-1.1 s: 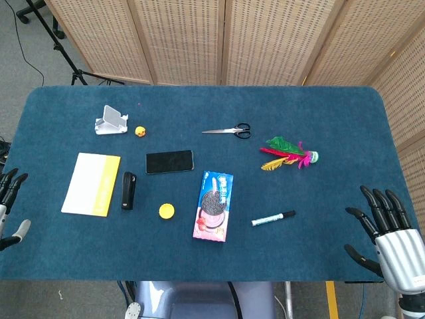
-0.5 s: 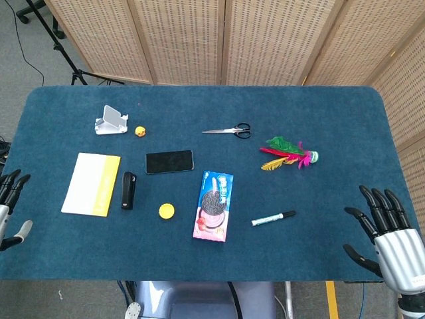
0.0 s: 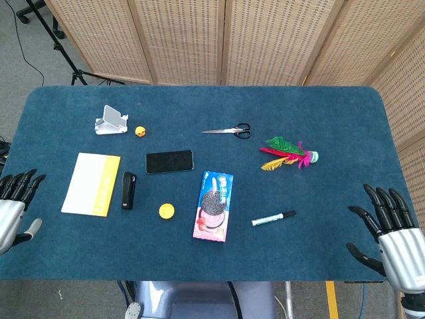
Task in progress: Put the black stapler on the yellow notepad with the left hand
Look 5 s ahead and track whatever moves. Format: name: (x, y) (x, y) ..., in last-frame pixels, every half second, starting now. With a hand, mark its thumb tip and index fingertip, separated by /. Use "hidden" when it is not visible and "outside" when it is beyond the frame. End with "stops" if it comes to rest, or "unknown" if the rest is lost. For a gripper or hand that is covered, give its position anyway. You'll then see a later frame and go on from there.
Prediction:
black stapler: (129, 191) (129, 191) (129, 191) (129, 191) (129, 191) (128, 191) (124, 192) (116, 189) (90, 178) (74, 180) (74, 185)
left robot hand: (39, 220)/(44, 175) (59, 203)/(76, 165) (90, 196)/(112, 165) (112, 198)/(136, 171) (119, 199)/(139, 173) (120, 198)/(135, 173) (117, 196)/(130, 181) (110, 192)/(123, 178) (84, 183)/(96, 165) (68, 187)/(79, 168) (67, 193)/(78, 173)
right robot hand: (348, 245)/(349, 207) (349, 243)/(350, 207) (361, 241)/(363, 205) (374, 241)/(379, 205) (377, 241)/(383, 205) (376, 240)/(381, 204) (375, 239)/(381, 203) (375, 240)/(380, 204) (372, 241)/(376, 205) (367, 242)/(369, 207) (366, 243)/(368, 207)

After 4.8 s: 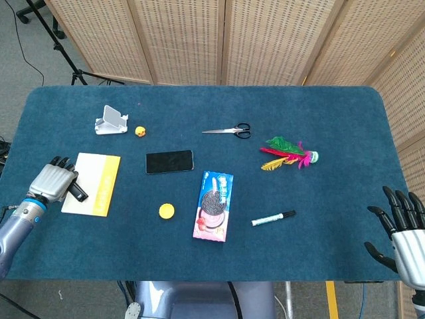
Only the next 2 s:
left robot hand: (66, 193)/(77, 174) (68, 192)/(80, 169) (66, 192)/(81, 156) (59, 204)/(67, 163) (54, 211)/(58, 167)
right robot hand: (366, 243)/(368, 207) (365, 243)/(367, 207) (364, 243)/(367, 207) (359, 239)/(363, 202) (357, 237)/(361, 200)

